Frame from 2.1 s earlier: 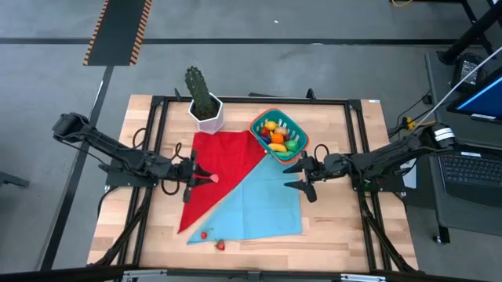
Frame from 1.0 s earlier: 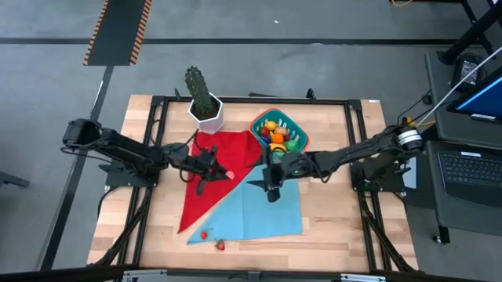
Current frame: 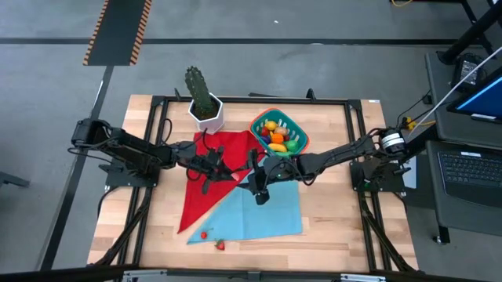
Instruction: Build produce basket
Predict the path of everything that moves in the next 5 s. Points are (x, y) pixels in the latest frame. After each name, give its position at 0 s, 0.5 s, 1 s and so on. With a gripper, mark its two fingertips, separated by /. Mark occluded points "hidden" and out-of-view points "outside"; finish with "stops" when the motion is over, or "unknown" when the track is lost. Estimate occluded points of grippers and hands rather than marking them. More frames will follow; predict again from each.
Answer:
small pink fruit: (235, 177) (236, 177) (237, 178) (238, 179) (236, 178) (239, 172) (242, 165) (249, 157) (261, 148) (274, 139) (281, 134)
robot's left gripper: (237, 176)/(237, 178) (238, 176)/(238, 178) (238, 178)/(238, 180) (239, 177)/(237, 182) (236, 176)/(234, 181) (231, 177)/(228, 182) (223, 178)/(221, 181) (217, 175)/(216, 176) (216, 176)/(216, 176) (219, 168)/(218, 170) (219, 167)/(218, 171)
robot's right gripper: (237, 185)/(234, 172) (236, 185)/(233, 172) (235, 182)/(234, 176) (236, 182)/(235, 177) (235, 180)/(234, 176) (240, 181)/(239, 178) (241, 171)/(241, 168) (243, 159)/(243, 156) (250, 152)/(250, 150) (269, 145)/(270, 142) (279, 135)/(280, 133)

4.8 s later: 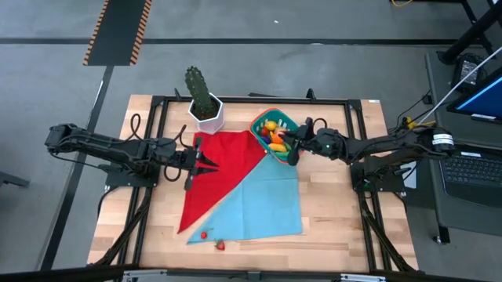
small pink fruit: (282, 134) (281, 134) (279, 134) (280, 135) (282, 142) (282, 146) stops
robot's right gripper: (279, 135)/(280, 133) (279, 136)/(280, 134) (279, 134)/(280, 132) (279, 134)/(281, 132) (283, 143)/(284, 141) (283, 147)/(284, 145) (280, 150)/(282, 146) stops

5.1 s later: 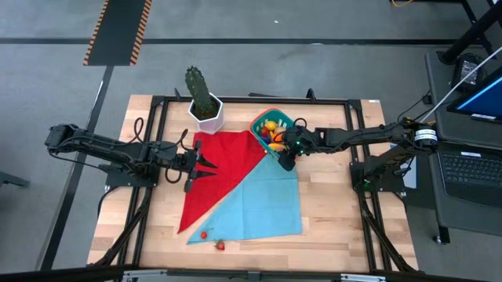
robot's left gripper: (218, 168)/(217, 174) (218, 169)/(217, 173) (218, 170)/(217, 172) (217, 171)/(217, 172) (217, 171)/(217, 171) (217, 174)/(216, 176) (212, 191)/(211, 193) (218, 212)/(213, 222) (225, 225)/(220, 236) (222, 237)/(216, 248) (221, 239)/(216, 250)
robot's right gripper: (278, 153)/(284, 145) (271, 150)/(275, 140) (271, 156)/(274, 145) (270, 178)/(272, 165) (272, 184)/(274, 171) (268, 183)/(269, 170) (268, 183)/(269, 170) (268, 183)/(269, 171) (268, 185)/(269, 173) (276, 191)/(276, 179) (281, 206)/(279, 193)

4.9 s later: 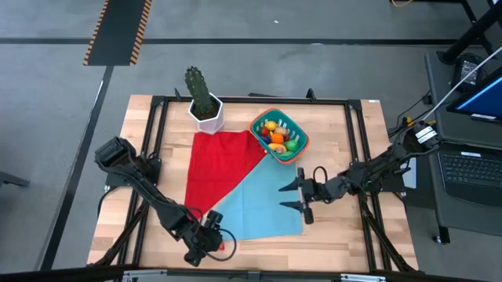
red strawberry: (220, 245) (220, 245) (220, 245) (220, 245) (220, 245) (220, 245) hidden hidden (220, 220) (228, 205) (235, 190)
robot's left gripper: (221, 238)/(215, 249) (221, 240)/(215, 251) (219, 234)/(213, 244) (219, 236)/(214, 245) (218, 237)/(214, 244) (218, 239)/(216, 243) (216, 241)/(216, 242) (213, 236)/(213, 236) (209, 218)/(209, 218) (219, 209)/(219, 209) (231, 194)/(231, 194)
robot's right gripper: (280, 204)/(278, 191) (282, 209)/(280, 197) (282, 209)/(280, 197) (282, 209)/(280, 197) (282, 209)/(280, 197) (282, 209)/(280, 197) (282, 209)/(280, 197) (282, 209)/(280, 197) (282, 209)/(280, 197) (281, 206)/(279, 194) (274, 184)/(275, 172)

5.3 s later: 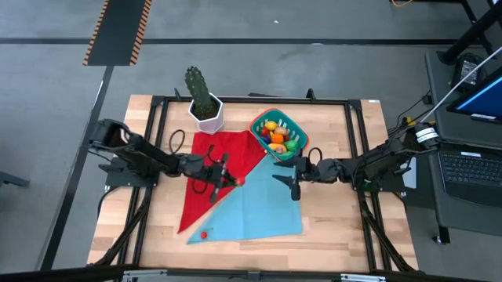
red strawberry: (240, 181) (254, 171) (258, 168) (259, 167) (259, 167) (260, 166) (260, 166) (263, 166) (265, 166) (277, 158) (291, 148)
robot's left gripper: (242, 185)/(242, 185) (258, 175)/(258, 175) (263, 171)/(263, 171) (263, 170)/(263, 170) (263, 170)/(263, 170) (262, 171)/(262, 172) (262, 170)/(262, 173) (255, 167)/(254, 175) (245, 168)/(244, 175) stops
robot's right gripper: (272, 176)/(274, 165) (270, 176)/(271, 165) (260, 178)/(261, 166) (256, 175)/(257, 162) (256, 172)/(257, 161) (256, 170)/(257, 162) (256, 171)/(257, 163) (259, 170)/(260, 162) (262, 170)/(262, 163) (265, 169)/(266, 162) (286, 153)/(288, 146)

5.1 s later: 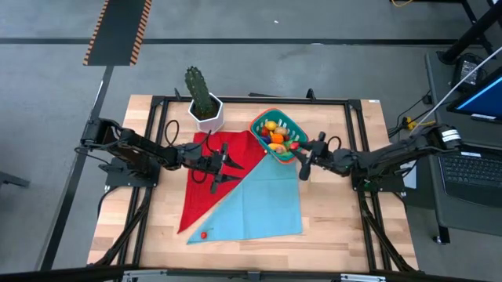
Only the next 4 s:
red strawberry: (294, 146) (295, 143) (291, 133) (284, 130) (277, 126) (273, 131) stops
robot's left gripper: (244, 170)/(242, 179) (244, 170)/(242, 178) (244, 170)/(242, 178) (244, 170)/(242, 179) (243, 171)/(241, 179) (243, 171)/(241, 179) (243, 171)/(241, 179) (243, 174)/(241, 181) (227, 192)/(225, 198)
robot's right gripper: (289, 149)/(292, 143) (290, 146)/(293, 141) (287, 136)/(290, 131) (283, 134)/(286, 128) (275, 131)/(278, 125) (273, 134)/(276, 129) (273, 134)/(278, 126) (271, 137)/(275, 127) (269, 148)/(274, 137)

